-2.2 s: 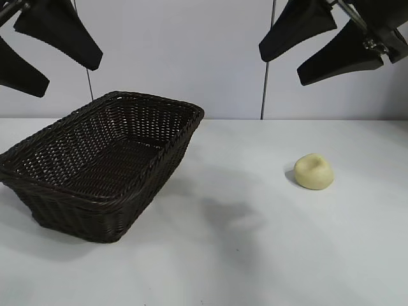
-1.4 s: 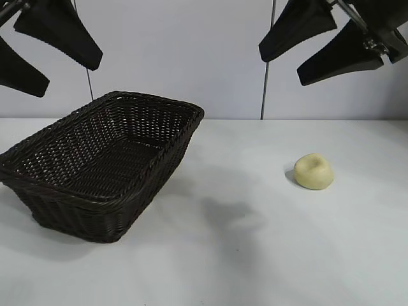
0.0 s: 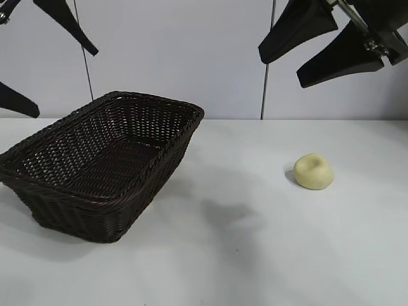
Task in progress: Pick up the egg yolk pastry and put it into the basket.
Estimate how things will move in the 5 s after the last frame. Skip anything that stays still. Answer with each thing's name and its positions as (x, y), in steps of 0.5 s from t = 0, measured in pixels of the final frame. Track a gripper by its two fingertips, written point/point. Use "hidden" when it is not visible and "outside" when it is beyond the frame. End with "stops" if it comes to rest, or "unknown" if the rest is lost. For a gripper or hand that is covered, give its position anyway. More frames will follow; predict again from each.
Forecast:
dark wicker basket: (103, 164) (103, 164) (103, 164) (103, 164) (103, 164) (103, 164) (115, 160) (133, 153) (148, 146) (151, 145) (151, 159)
left gripper: (96, 54)/(37, 115) (65, 81)/(10, 142) (47, 122)/(0, 179) (50, 146)/(3, 201) (60, 154)/(8, 210) (68, 179)/(25, 224) (69, 183)/(37, 215) (65, 173)/(45, 193) (62, 160)/(49, 170) (62, 148)/(46, 153) (72, 156)/(56, 159)

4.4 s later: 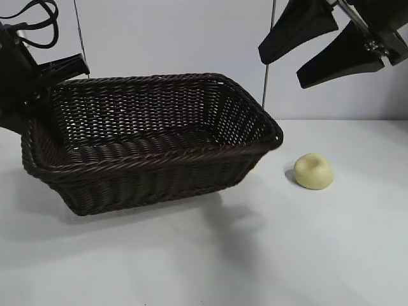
dark wicker basket: (150, 142) (151, 156) (151, 170) (152, 178) (154, 181) stops
left gripper: (59, 145)/(43, 152) (69, 154)/(53, 157) (80, 162)/(63, 163) (87, 156)/(62, 161) (95, 140)/(56, 151) (59, 123)/(27, 132) (20, 111)/(0, 117) outside outside outside outside

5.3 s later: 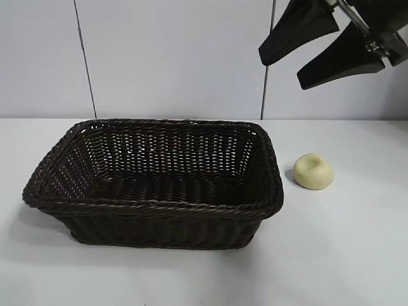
yellow egg yolk pastry: (313, 171) (313, 171) (313, 171) (313, 171) (313, 171) (313, 171) (313, 171) (313, 171) (315, 171) (300, 148) (271, 111)
right gripper: (262, 60)/(300, 84) (265, 60)/(303, 82) (275, 60)/(314, 79) (312, 84)/(359, 88) (339, 125)/(385, 128) (328, 140)/(371, 146) (311, 156)/(351, 163) (305, 164)/(340, 171) (312, 167)/(335, 170) (299, 146)/(316, 144) (268, 107)/(288, 102)

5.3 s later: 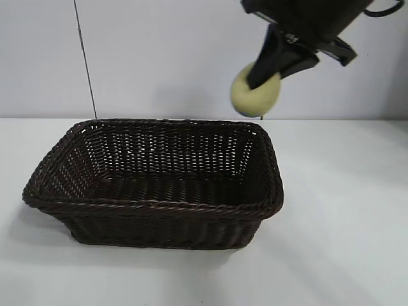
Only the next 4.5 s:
yellow egg yolk pastry: (255, 90) (158, 90) (164, 152) (165, 195) stops
right gripper: (251, 85)/(272, 79) (155, 87)/(177, 82) (158, 145)/(178, 141) (156, 157)/(188, 158) (198, 117)/(249, 118) (304, 104)/(355, 106) (352, 99)/(405, 102) outside outside outside

